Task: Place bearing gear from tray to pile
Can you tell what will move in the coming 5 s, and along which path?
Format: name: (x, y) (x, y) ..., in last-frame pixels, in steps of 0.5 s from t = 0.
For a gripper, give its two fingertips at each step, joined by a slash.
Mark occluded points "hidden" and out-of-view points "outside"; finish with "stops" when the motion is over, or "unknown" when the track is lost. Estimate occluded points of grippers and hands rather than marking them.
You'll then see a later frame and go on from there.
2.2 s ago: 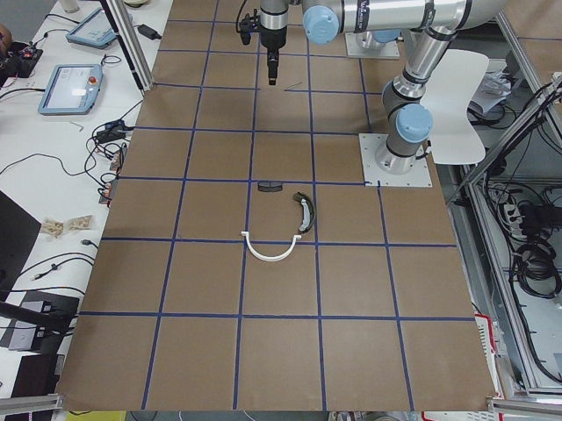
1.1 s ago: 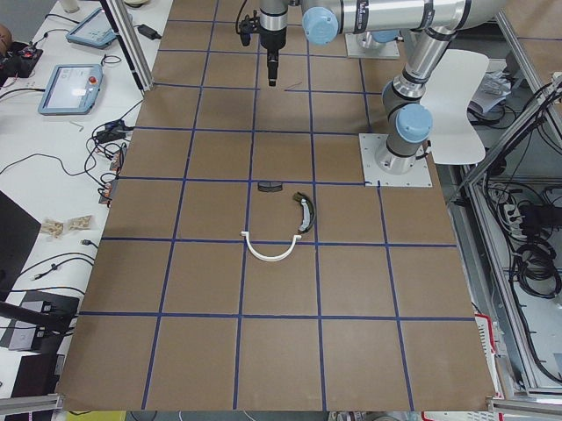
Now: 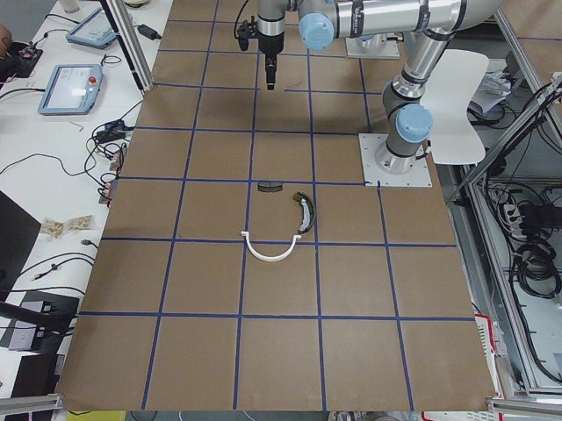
robot's right gripper: outside outside outside outside outside outside outside outside outside (240, 34)/(239, 31) (254, 70)/(254, 66)

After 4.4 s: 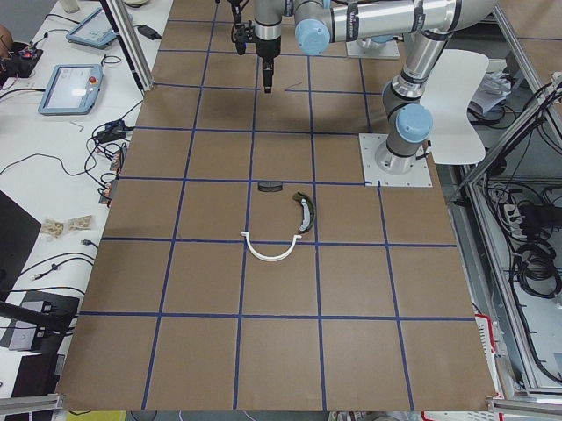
small black bearing gear: hidden hidden hidden hidden (269, 97) (269, 97) (269, 97) (269, 97) (269, 97) (269, 97) (259, 114)
robot's left gripper: (268, 93)/(268, 76) (268, 94)/(268, 77) (266, 94)/(267, 76) (266, 96)/(266, 79) (266, 98)/(266, 81) (265, 92)/(267, 76) (265, 97)/(267, 82) (266, 103)/(269, 89) (266, 105)/(269, 93) (267, 102)/(268, 98) (260, 98)/(260, 95)
robot's right gripper: (239, 28)/(238, 25) (252, 65)/(251, 62) (267, 88)/(267, 84) (267, 90)/(267, 82) (260, 63)/(254, 52) (260, 22)/(250, 14) outside outside outside outside outside

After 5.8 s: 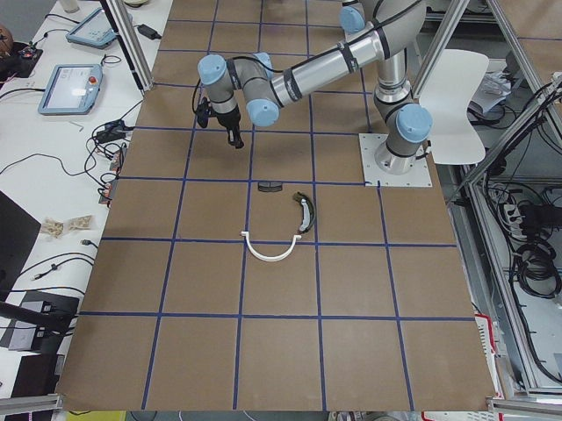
small black bearing gear: (240, 145) (249, 164) (258, 183) (267, 203) (269, 204) stops
robot's left gripper: (240, 149)/(240, 145) (255, 185)/(254, 180) (263, 203)/(262, 198) (267, 206)/(267, 201) (269, 208)/(268, 199) (267, 211)/(263, 189) (263, 201)/(260, 180) (251, 179)/(253, 158) (248, 165)/(251, 146) (248, 137)/(251, 120) (255, 112)/(258, 96)
robot's right gripper: outside outside outside outside outside (252, 20)/(248, 18) (250, 54)/(247, 50) (266, 84)/(264, 80) (273, 94)/(272, 88) (261, 74)/(258, 62) (257, 23)/(255, 12)

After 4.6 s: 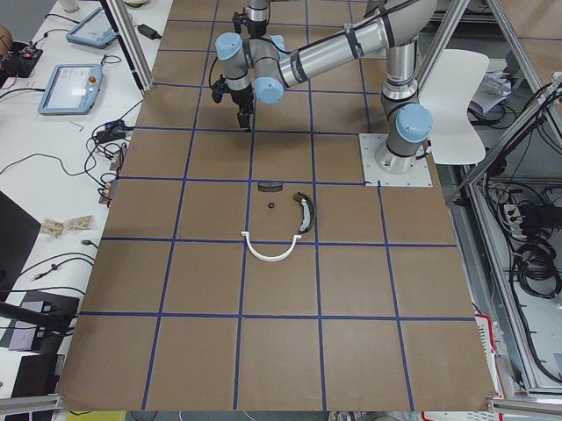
small black bearing gear: hidden hidden (272, 95) (272, 95) (272, 95) (272, 95) (271, 94) (252, 112) (247, 139) (255, 173) (263, 206)
robot's left gripper: (249, 133)/(252, 116) (256, 109)/(259, 93) (265, 101)/(268, 86) (273, 103)/(276, 89) (272, 103)/(275, 89) (273, 101)/(275, 92) (272, 98)/(273, 95) (253, 109)/(253, 105) (244, 151)/(244, 146) (256, 192)/(256, 186) (267, 206)/(268, 201)
robot's right gripper: (259, 68)/(256, 56) (259, 18)/(257, 6) outside outside outside stops

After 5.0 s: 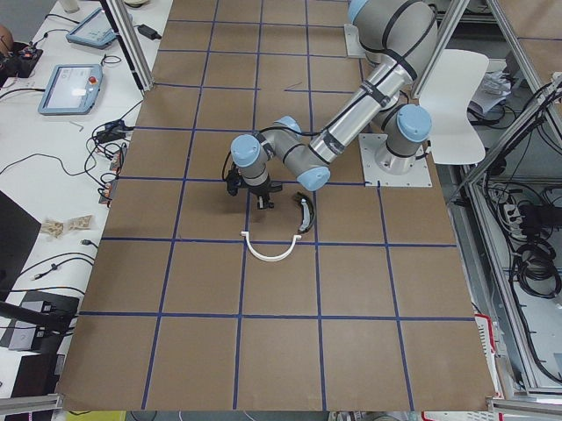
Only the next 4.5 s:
small black bearing gear: (263, 206) (268, 208) (272, 210) stops
robot's left gripper: (267, 206)/(267, 200) (271, 210)/(272, 204) (274, 212)/(274, 206) (275, 213)/(275, 207) (269, 216)/(270, 195) (250, 172)/(251, 152) (245, 100)/(249, 82) (265, 69)/(270, 51) (278, 71)/(283, 54) (282, 75)/(284, 57)

